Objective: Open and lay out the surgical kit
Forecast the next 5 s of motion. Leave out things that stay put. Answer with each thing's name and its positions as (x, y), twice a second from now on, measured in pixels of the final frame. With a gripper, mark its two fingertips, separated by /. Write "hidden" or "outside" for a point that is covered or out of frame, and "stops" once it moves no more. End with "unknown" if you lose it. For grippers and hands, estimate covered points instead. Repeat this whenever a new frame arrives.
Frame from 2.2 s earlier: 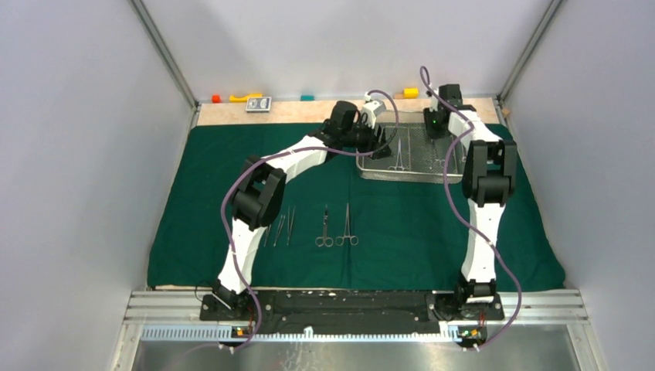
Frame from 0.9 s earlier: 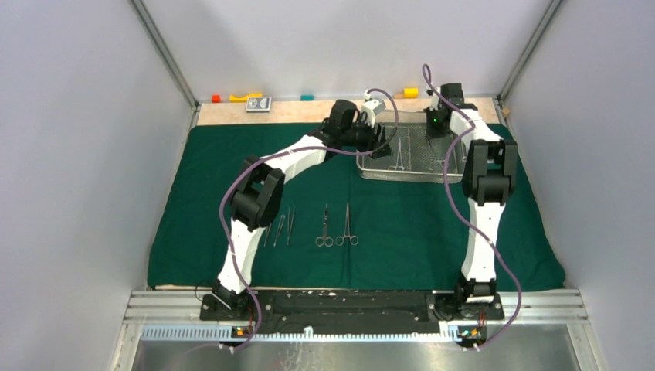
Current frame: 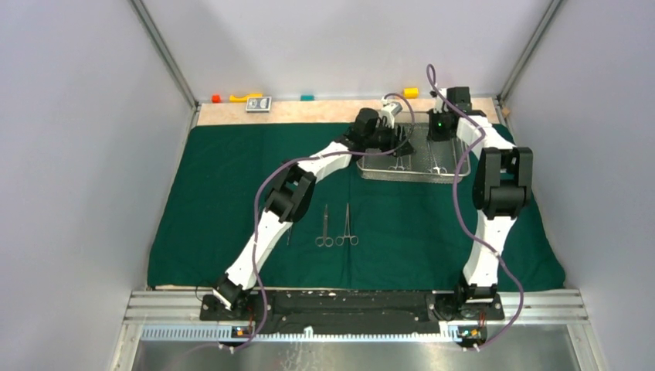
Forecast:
robot's left gripper: (408, 147)/(417, 150) (414, 147)/(424, 149) (422, 147)/(431, 149) (426, 147)/(434, 149) (425, 149)/(433, 152) (423, 150)/(432, 154) (421, 149)/(429, 153) (421, 145)/(430, 149) (424, 140)/(432, 143) (412, 149)/(422, 155) (398, 127)/(409, 137)
robot's right gripper: (429, 138)/(429, 138) (429, 137)/(429, 137) (429, 137)/(429, 137) (431, 139)/(431, 139) (428, 140)/(434, 139) (425, 146)/(428, 145) (427, 144)/(427, 144) (427, 137)/(427, 137) (425, 137)/(425, 137) (426, 139)/(434, 138) (423, 162)/(428, 161)

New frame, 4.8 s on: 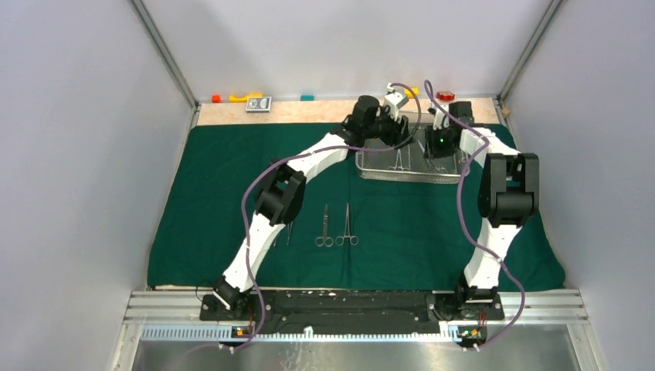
wire mesh instrument tray: (411, 147) (407, 146) (395, 145) stops
steel ring-handled forceps: (398, 157) (393, 155) (381, 151) (377, 150) (371, 148) (366, 147) (362, 147) stops
steel ring-handled forceps: (427, 158) (421, 159) (411, 160) stops
robot's left gripper: (404, 130)/(415, 139) (382, 141)/(394, 149) (373, 147)/(386, 155) (377, 145)/(383, 149) (379, 147)/(379, 147) (376, 148)/(376, 148) (377, 139)/(377, 139) (375, 128)/(381, 134) (372, 136)/(379, 143) (373, 139)/(375, 142) (373, 141)/(373, 141)
robot's right gripper: (425, 157)/(431, 156) (421, 161)/(421, 161) (406, 162)/(406, 162) (403, 163)/(403, 163) (405, 166)/(405, 166) (406, 148)/(410, 149) (399, 137)/(405, 138) (395, 141)/(400, 143) stops

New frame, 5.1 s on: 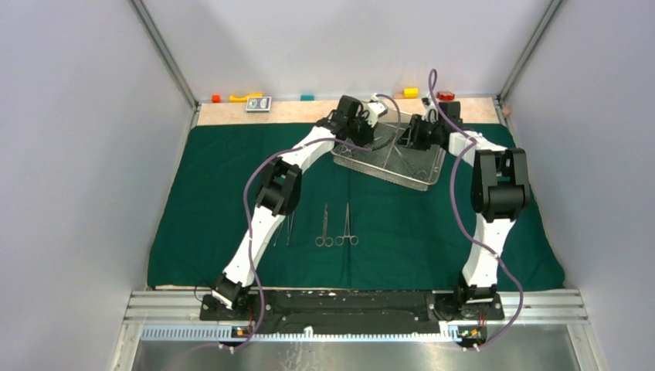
steel ring-handled forceps: (358, 147) (360, 149) (363, 150) (365, 151) (365, 151) (366, 150) (370, 148) (373, 146) (374, 179) (374, 215) (371, 224)
robot's left gripper: (374, 141)/(374, 141) (376, 145)/(376, 145) (379, 142)/(379, 142) (379, 143)/(379, 143) (379, 143)/(379, 143) (378, 141)/(379, 142) (375, 116)/(386, 135) (375, 118)/(382, 140) (338, 156)/(343, 185) (324, 177)/(328, 206) (325, 176)/(329, 206)
robot's right gripper: (396, 143)/(401, 144) (393, 134)/(399, 136) (386, 138)/(391, 140) (382, 139)/(386, 142) (379, 140)/(380, 141) (379, 139)/(379, 139) (388, 123)/(388, 123) (395, 119)/(395, 119) (381, 171)/(381, 171) (372, 199)/(372, 199) (368, 199)/(368, 199)

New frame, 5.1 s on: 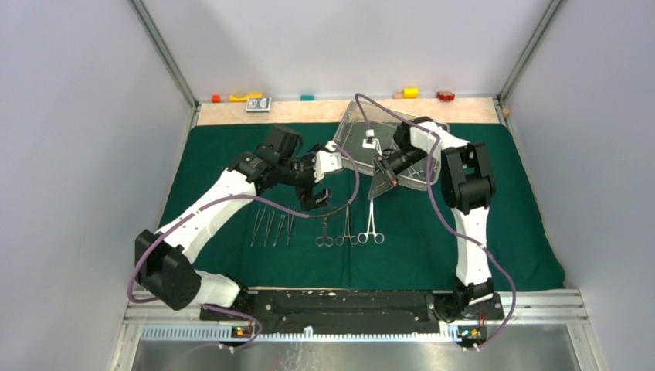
robot's left gripper: (325, 176)/(329, 206) (325, 178)/(329, 207) (325, 178)/(328, 208) (324, 180)/(328, 209) (322, 179)/(327, 208) (320, 164)/(330, 193) (325, 164)/(336, 191) (326, 163)/(337, 189) (327, 163)/(338, 189) (331, 160)/(342, 186) (346, 148)/(361, 168)
robot's right gripper: (368, 200)/(368, 200) (368, 198)/(368, 198) (368, 197)/(369, 196) (368, 194)/(369, 192) (368, 185)/(371, 181) (384, 152)/(391, 147) (393, 157)/(402, 152) (396, 156)/(398, 154) (398, 153)/(398, 153) (404, 151)/(404, 151) (405, 143)/(405, 143)

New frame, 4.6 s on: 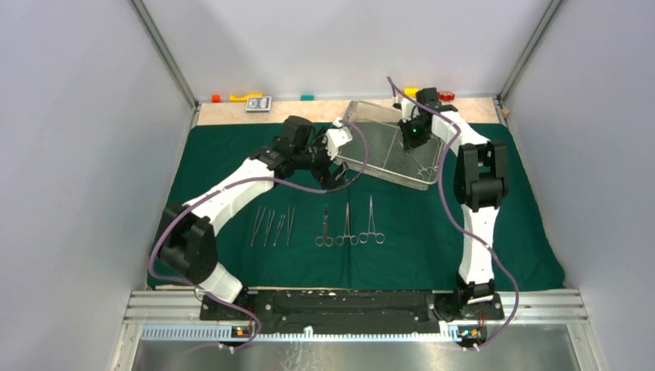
steel ring-handled forceps: (421, 162) (417, 160) (413, 159) (411, 158) (411, 158) (411, 157) (411, 155) (410, 156) (405, 172) (404, 191) (403, 211)
robot's left gripper: (334, 158)/(346, 183) (350, 143)/(366, 160) (372, 139)/(387, 146) (391, 143)/(404, 146) (402, 148)/(413, 149) (412, 147)/(417, 147) (414, 142)/(414, 142) (418, 129)/(418, 129) (411, 171)/(411, 171) (405, 213)/(405, 213) (411, 210)/(411, 210)
robot's right gripper: (405, 149)/(405, 149) (404, 141)/(404, 141) (403, 135)/(403, 135) (403, 136)/(403, 136) (403, 137)/(403, 137) (403, 137)/(403, 137) (403, 131)/(403, 131) (408, 108)/(419, 104) (425, 115)/(437, 111) (414, 158)/(424, 154) (415, 161)/(425, 157)

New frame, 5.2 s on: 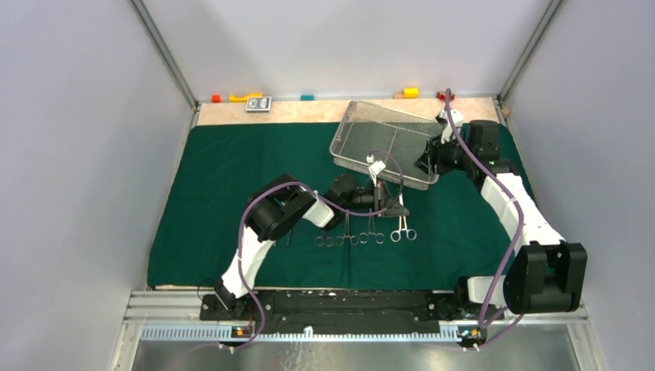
robot's left gripper: (410, 212)/(410, 212) (406, 215)/(406, 215) (405, 214)/(406, 214) (403, 216)/(406, 217) (401, 215)/(406, 216) (399, 212)/(405, 214) (396, 198)/(404, 204) (367, 168)/(378, 185) (330, 154)/(345, 173) stops
robot's right gripper: (416, 162)/(426, 158) (417, 162)/(426, 158) (416, 162)/(426, 158) (415, 164)/(425, 160) (415, 164)/(425, 160) (415, 164)/(425, 160) (421, 154)/(431, 151) (405, 158)/(413, 152) (384, 170)/(388, 162) stops

